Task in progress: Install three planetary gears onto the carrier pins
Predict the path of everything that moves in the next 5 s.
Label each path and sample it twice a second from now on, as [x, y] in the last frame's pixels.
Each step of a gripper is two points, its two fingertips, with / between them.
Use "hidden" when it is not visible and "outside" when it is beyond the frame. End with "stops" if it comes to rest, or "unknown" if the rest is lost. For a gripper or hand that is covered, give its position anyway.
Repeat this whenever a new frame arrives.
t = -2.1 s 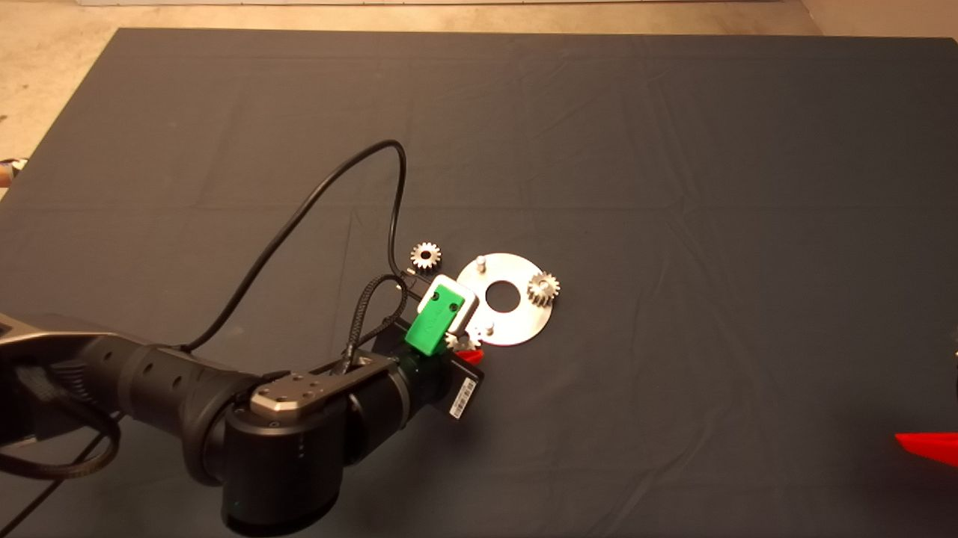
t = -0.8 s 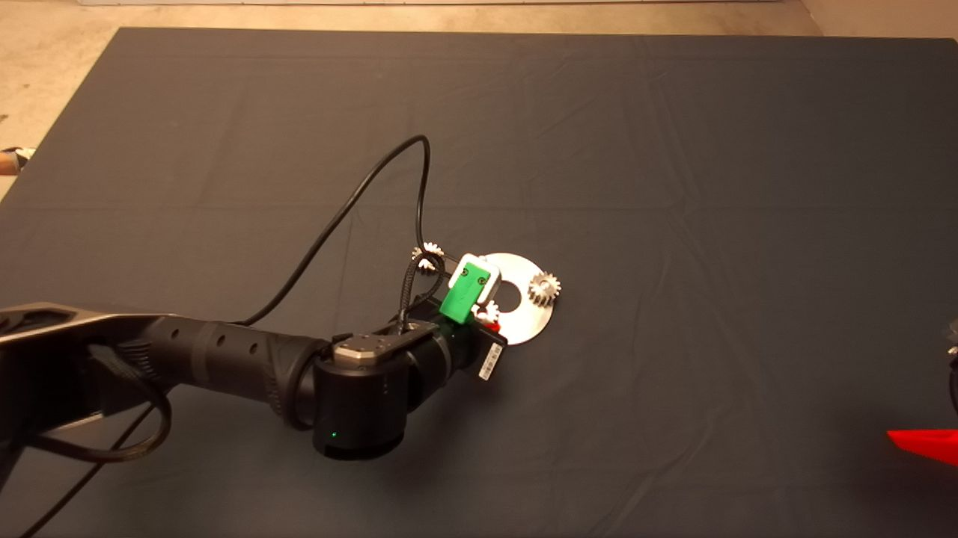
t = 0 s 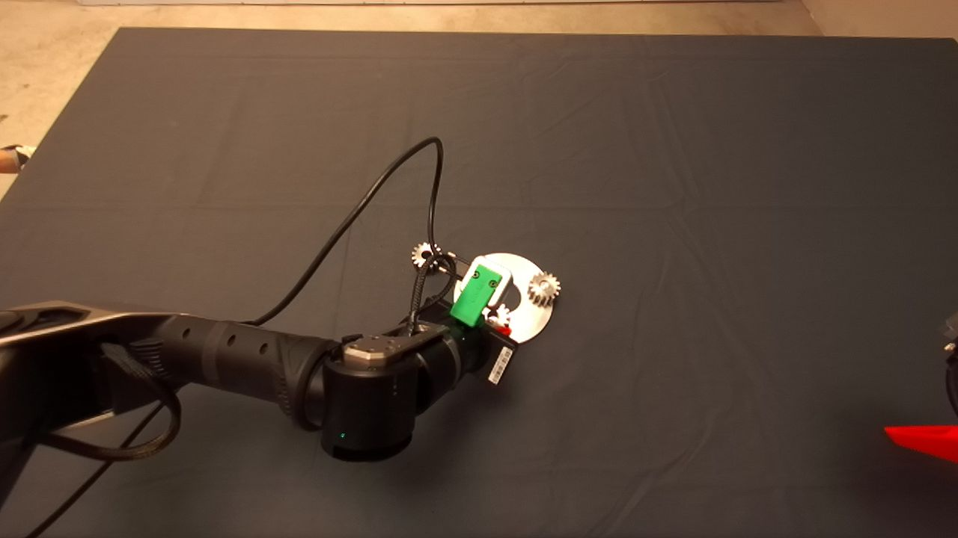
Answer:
left gripper: [510, 330]/[488, 306] [513, 332]/[491, 308] [512, 331]/[490, 307] [509, 333]/[486, 309] [504, 337]/[480, 312] [503, 336]/[479, 311] [505, 332]/[481, 308] [503, 332]/[479, 308] [503, 332]/[478, 307] [504, 333]/[477, 305] [506, 311]/[473, 280]
right gripper: [885, 429]/[951, 368] [882, 422]/[948, 361] [877, 419]/[942, 358] [876, 415]/[940, 354] [876, 409]/[941, 349] [876, 407]/[942, 347] stops

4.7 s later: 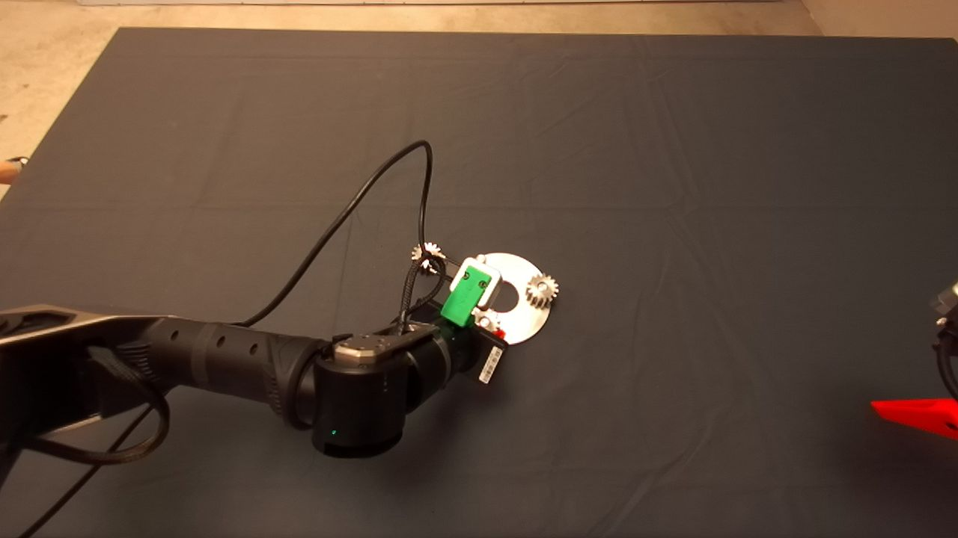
left gripper: [504, 333]/[476, 303] [507, 300]/[472, 268] [484, 290]/[448, 258] [465, 282]/[431, 250] [457, 278]/[424, 247] [454, 272]/[418, 241] [451, 268]/[415, 238] [454, 264]/[418, 234] [457, 265]/[420, 235] [459, 269]/[422, 238] [461, 272]/[424, 241]

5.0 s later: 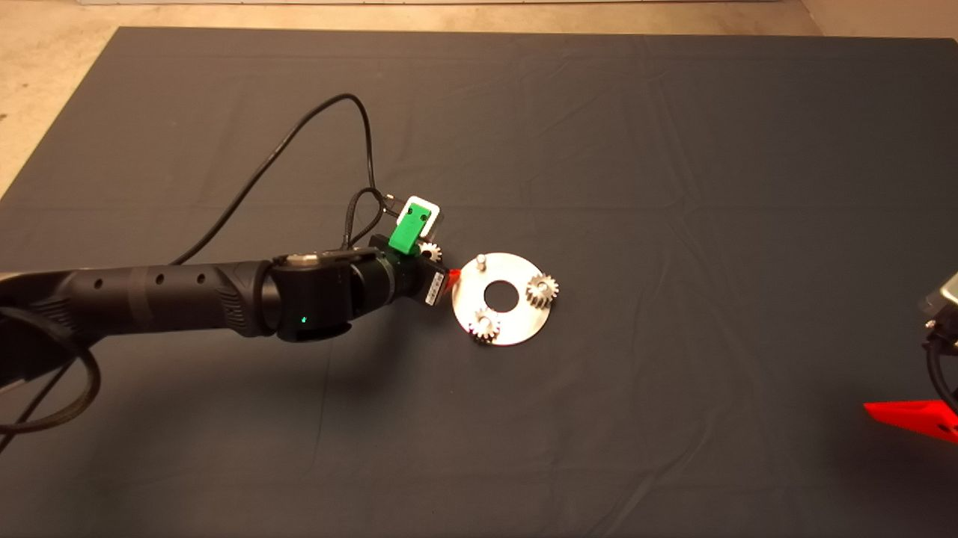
small silver gear: [428, 257] [430, 257] [431, 256] [433, 256] [432, 256] [432, 256] [431, 253] [428, 248] [443, 241] [471, 242] [474, 247]
left gripper: [461, 272]/[424, 241] [460, 272]/[424, 242] [458, 271]/[424, 243] [456, 270]/[424, 244] [450, 268]/[425, 244] [450, 267]/[425, 244] [448, 265]/[424, 241] [445, 262]/[422, 236] [461, 256]/[437, 230] [488, 257]/[464, 232] [490, 262]/[467, 236]

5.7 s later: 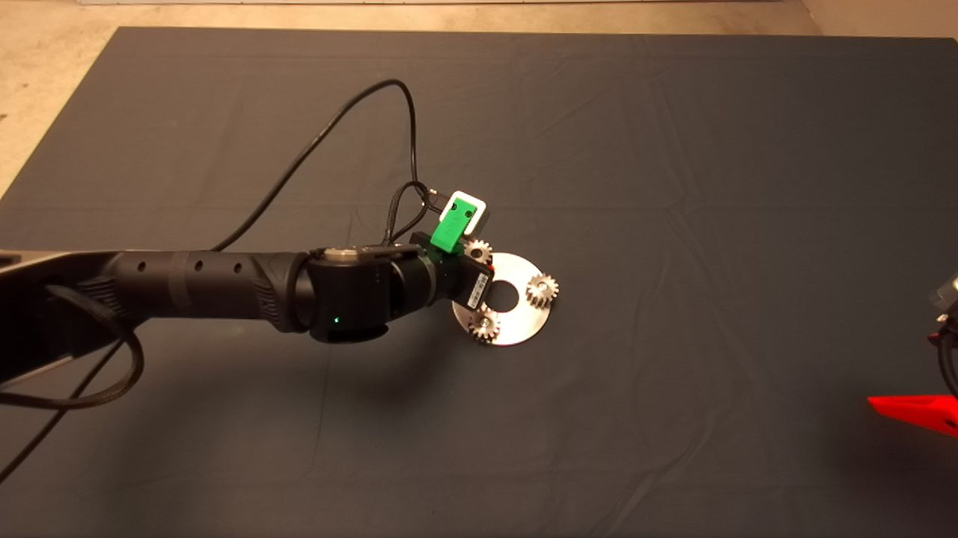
right gripper: [868, 398]/[928, 339] [868, 398]/[930, 338] [868, 398]/[930, 338] [868, 398]/[930, 338] [873, 398]/[936, 338] [878, 398]/[943, 339] [882, 397]/[948, 339] [885, 396]/[952, 339] [888, 396]/[955, 339] stops

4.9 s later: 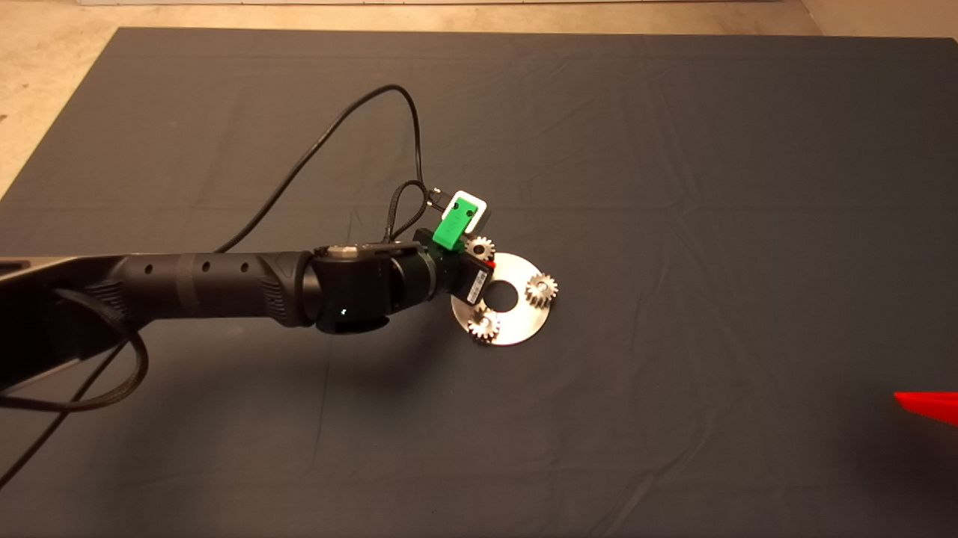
left gripper: [495, 265]/[472, 241] [495, 265]/[472, 241] [495, 266]/[473, 241] [496, 266]/[471, 240] [495, 270]/[468, 241] [479, 286]/[451, 256] [431, 302]/[402, 270] [338, 347]/[308, 313] [322, 396]/[290, 361] [297, 455]/[263, 420] [272, 514]/[237, 480]
right gripper: [894, 395]/[957, 338] [898, 395]/[957, 338] [902, 395]/[957, 338] [904, 393]/[957, 336] [904, 393]/[957, 336] [901, 395]/[957, 338] [893, 418]/[952, 356] [843, 487]/[892, 417] [717, 537]/[773, 471] [725, 537]/[778, 499] [733, 537]/[784, 527]

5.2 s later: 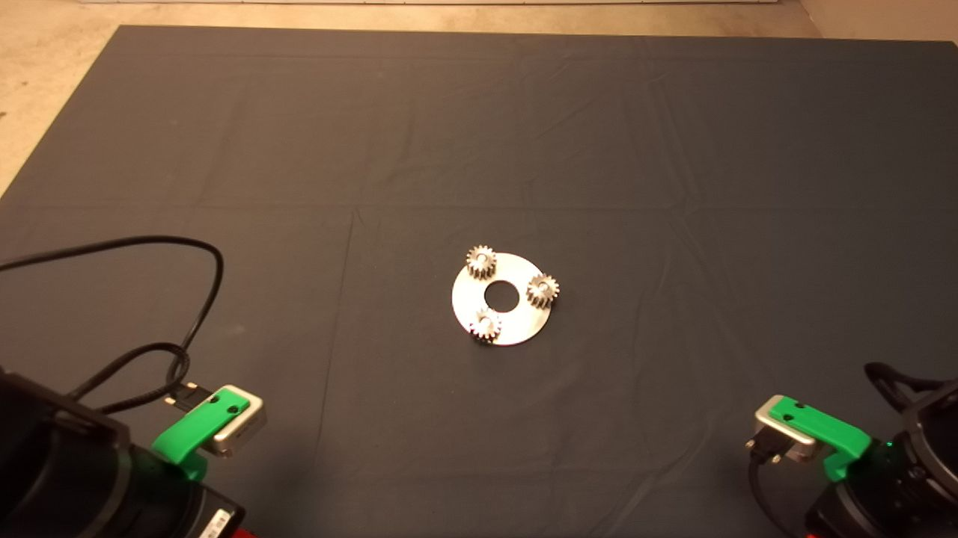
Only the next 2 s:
left gripper: [262, 537]/[226, 504] [309, 537]/[275, 499] [327, 507]/[297, 473] [347, 474]/[319, 447] [361, 467]/[331, 441]
right gripper: [737, 537]/[786, 537] [786, 537]/[834, 537] [814, 537]/[862, 494] [774, 520]/[825, 468] [770, 517]/[820, 464]

